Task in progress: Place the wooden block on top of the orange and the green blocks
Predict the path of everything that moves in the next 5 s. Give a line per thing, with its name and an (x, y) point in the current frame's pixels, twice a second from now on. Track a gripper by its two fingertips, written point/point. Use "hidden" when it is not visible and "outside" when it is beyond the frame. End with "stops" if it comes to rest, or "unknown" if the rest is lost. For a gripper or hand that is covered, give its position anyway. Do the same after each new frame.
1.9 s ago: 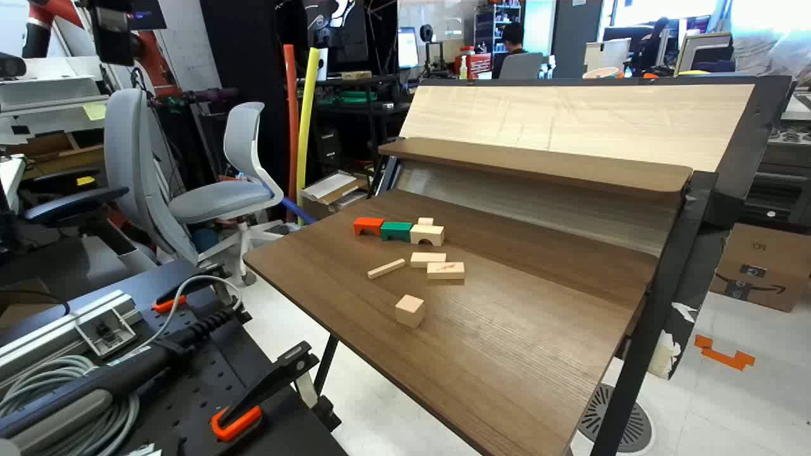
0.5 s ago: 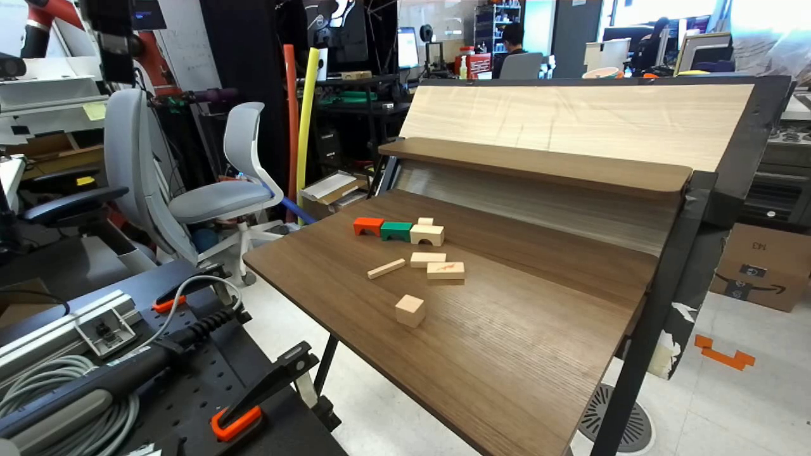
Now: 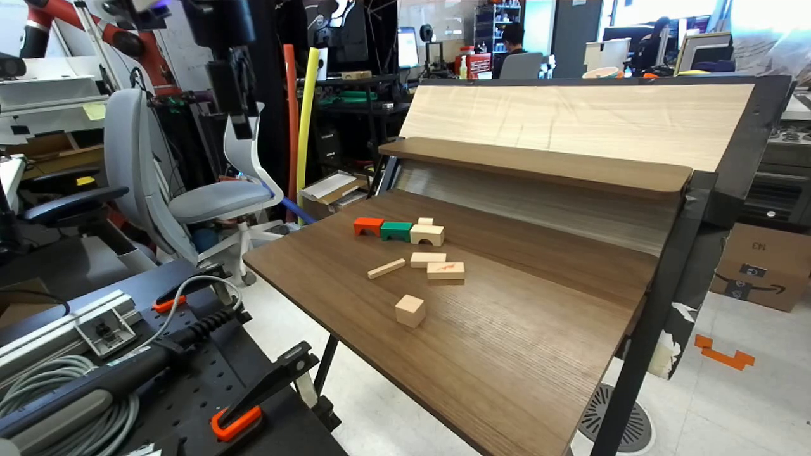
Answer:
gripper: (245, 134)/(251, 115) (349, 178)/(360, 155) (399, 222)/(414, 201) (408, 235)/(423, 215) (412, 242)/(427, 222) (414, 254)/(429, 234) (414, 252)/(428, 232) (414, 251)/(428, 231) (413, 251)/(428, 230) (413, 259)/(426, 238) (414, 268)/(424, 246)

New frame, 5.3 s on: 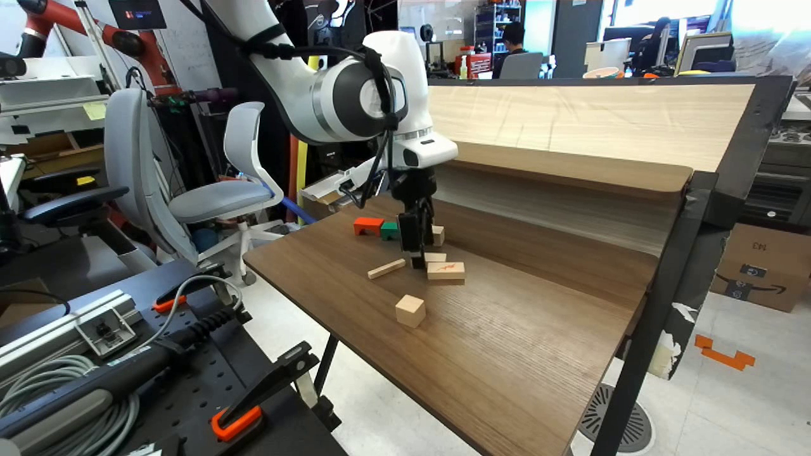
plain rectangular wooden block: (428, 260) (428, 261) (429, 255) (425, 245) (403, 225) (385, 214) (380, 214) stops
gripper: (419, 266)/(427, 244) (424, 266)/(430, 247) (429, 262)/(432, 253) (425, 252)/(428, 244) (401, 230)/(405, 222) (383, 218)/(386, 211) (377, 218)/(381, 210) (374, 226)/(379, 218) stops

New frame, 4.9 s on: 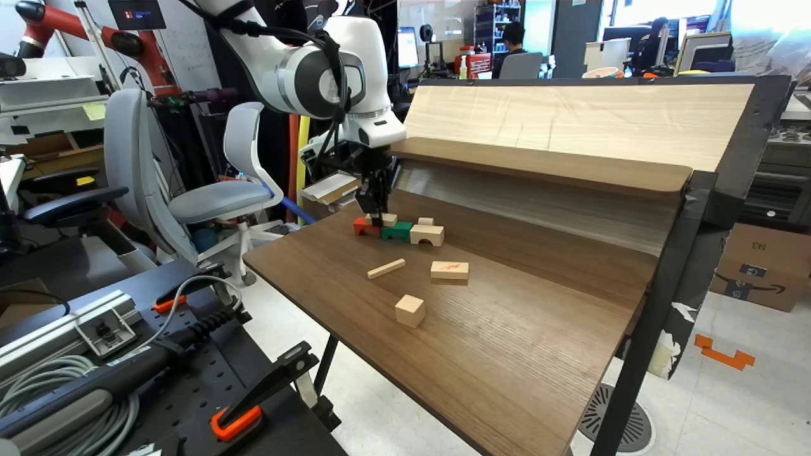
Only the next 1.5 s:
gripper: (378, 224)/(383, 217) (377, 228)/(386, 214) (382, 220)/(395, 199) (422, 234)/(436, 211)

